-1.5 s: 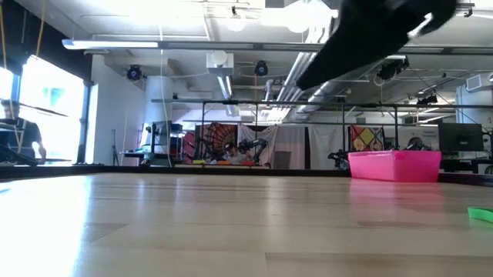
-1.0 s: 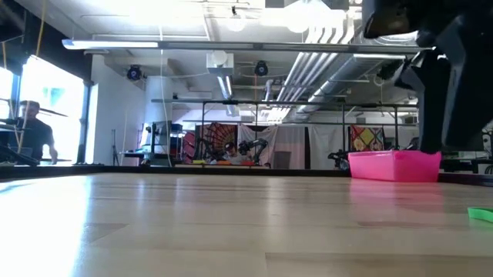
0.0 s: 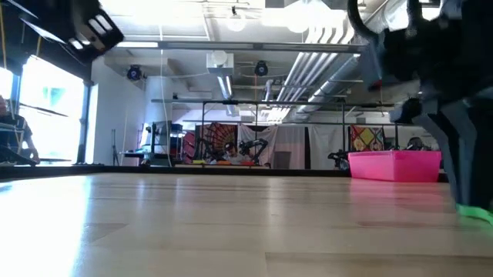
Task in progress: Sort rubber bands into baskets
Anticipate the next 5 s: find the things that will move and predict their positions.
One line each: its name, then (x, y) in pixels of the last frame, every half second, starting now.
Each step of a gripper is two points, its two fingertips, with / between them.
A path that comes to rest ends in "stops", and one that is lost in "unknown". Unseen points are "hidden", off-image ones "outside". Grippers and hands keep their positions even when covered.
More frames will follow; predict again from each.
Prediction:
green rubber band: (477, 214) (397, 158) (318, 101) (254, 56) hidden hidden hidden hidden hidden hidden hidden
robot's left gripper: (64, 30)/(38, 7) (196, 77)/(184, 59) (240, 61)/(237, 37) (257, 47)/(255, 23) (251, 47)/(251, 47) (193, 43)/(193, 43) outside outside outside outside outside
robot's right gripper: (475, 213)/(472, 212) (300, 99)/(300, 99) (260, 53)/(260, 53) (240, 19)/(240, 19) (236, 13)/(236, 13) (246, 21)/(255, 16) (274, 54)/(275, 53) (278, 58)/(278, 58) (278, 58)/(278, 58) (280, 61)/(280, 61) (279, 123)/(279, 123)

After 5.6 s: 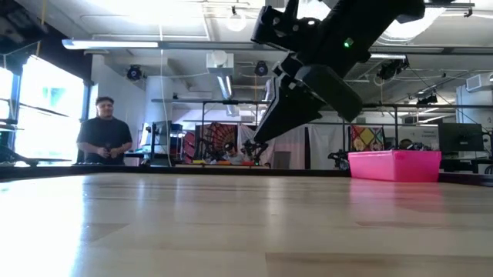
robot's left gripper: outside (49, 17)/(35, 6) (145, 7)/(144, 5) (200, 2)/(199, 1) (198, 27)/(197, 26) (169, 44)/(169, 43) (148, 59)/(147, 58) (135, 69)/(135, 69) (134, 81)/(134, 80) (135, 93)/(135, 92) (135, 93)/(135, 92)
robot's right gripper: (257, 139)/(257, 139) (260, 123)/(260, 123) (311, 91)/(311, 91) (338, 79)/(338, 79) (361, 86)/(361, 86) (372, 89)/(372, 89) (374, 91)/(374, 91) (374, 91)/(374, 91) (376, 94)/(376, 94) stops

